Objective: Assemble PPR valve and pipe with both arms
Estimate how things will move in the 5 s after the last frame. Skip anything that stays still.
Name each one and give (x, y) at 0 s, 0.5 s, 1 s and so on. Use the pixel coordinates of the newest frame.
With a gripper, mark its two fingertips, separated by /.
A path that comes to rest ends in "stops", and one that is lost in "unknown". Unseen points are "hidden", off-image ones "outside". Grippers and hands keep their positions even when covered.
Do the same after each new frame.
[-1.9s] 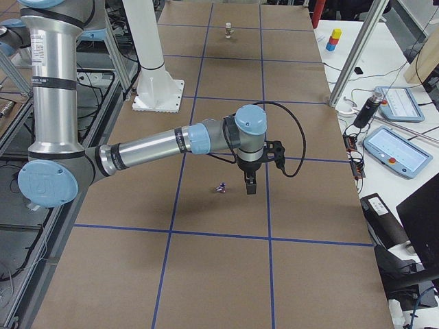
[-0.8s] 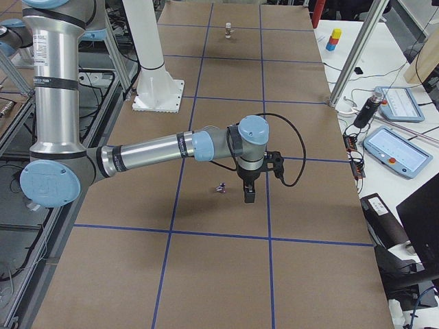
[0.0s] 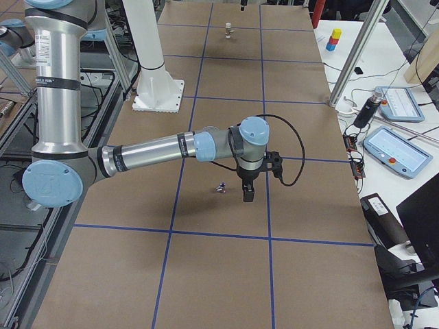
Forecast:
white PPR valve: (228, 30) (228, 30) (228, 30) (228, 30) (230, 31) (233, 32) (241, 35) (243, 59) (243, 78) (242, 83) (241, 89)
robot's left gripper: (246, 5)/(243, 10) (236, 15)/(233, 21) (232, 21)/(229, 26) (231, 22)/(228, 27) (230, 25)/(229, 27) (231, 24)/(230, 26) (243, 27)/(242, 29) (246, 49)/(246, 51) (244, 75)/(244, 78) (243, 83)/(244, 86) (243, 84)/(244, 88)

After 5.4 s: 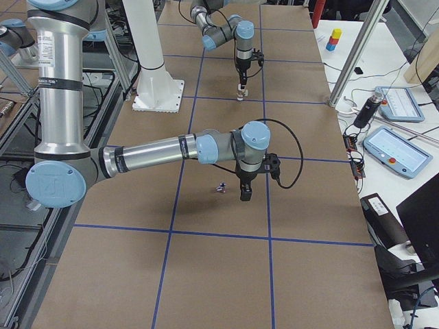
robot's left gripper: (242, 85)/(243, 89) (242, 86)/(242, 89) (242, 86)/(242, 90) (242, 86)/(242, 90) (241, 86)/(242, 90) (241, 86)/(241, 90) (241, 83)/(242, 89) (239, 68)/(239, 74) (237, 61)/(237, 67) stops
robot's right gripper: (241, 177)/(243, 198) (240, 177)/(243, 198) (240, 177)/(243, 198) (240, 178)/(243, 199) (240, 179)/(243, 199) (240, 179)/(243, 199) (240, 178)/(243, 198) (237, 171)/(239, 190) (226, 171)/(227, 190) (220, 179)/(221, 197) (221, 178)/(224, 194)

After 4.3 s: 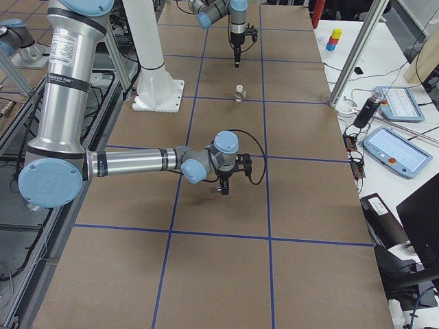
small metal pipe fitting: (221, 188) (221, 188) (221, 188) (221, 185) (224, 175) (233, 136) (243, 92) (242, 87) (241, 84) stops
robot's left gripper: (237, 61)/(237, 67) (237, 61)/(237, 67) (237, 61)/(237, 67) (237, 61)/(237, 67) (238, 60)/(238, 66) (240, 50)/(238, 56) (242, 40)/(240, 48) (243, 37)/(239, 45) stops
robot's right gripper: (221, 176)/(223, 194) (221, 178)/(223, 195) (221, 178)/(224, 194) (222, 184)/(223, 190) (226, 171)/(227, 176) (246, 127)/(246, 132) (247, 88)/(246, 92) (247, 75)/(244, 79) (242, 77)/(239, 80) stops

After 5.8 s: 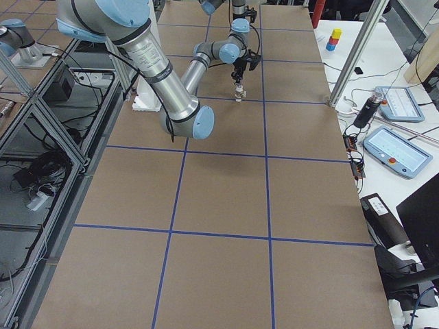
robot's left gripper: (243, 37)/(239, 44) (243, 37)/(239, 44) (243, 37)/(239, 44) (243, 37)/(239, 44) (243, 37)/(239, 44) (243, 37)/(239, 44) (242, 37)/(239, 44) (243, 37)/(239, 44) (244, 32)/(241, 39) (247, 18)/(243, 25) (250, 5)/(245, 11)
robot's right gripper: (240, 80)/(238, 83) (240, 81)/(238, 84) (239, 82)/(237, 85) (239, 83)/(237, 86) (239, 83)/(237, 86) (239, 83)/(237, 86) (240, 80)/(236, 87) (242, 77)/(236, 87) (243, 81)/(236, 93) (244, 107)/(240, 121) (247, 155)/(246, 173)

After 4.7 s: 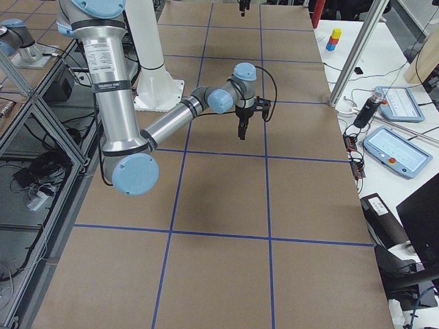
robot's left gripper: (248, 11)/(244, 17) (250, 3)/(245, 10) (247, 3)/(243, 9) (244, 3)/(241, 9) outside/(243, 5) stops
robot's right gripper: (246, 124)/(243, 139) (245, 171)/(245, 191) (242, 180)/(242, 203) (245, 179)/(246, 202) (249, 182)/(250, 204) (250, 181)/(252, 203) (251, 179)/(253, 201) stops

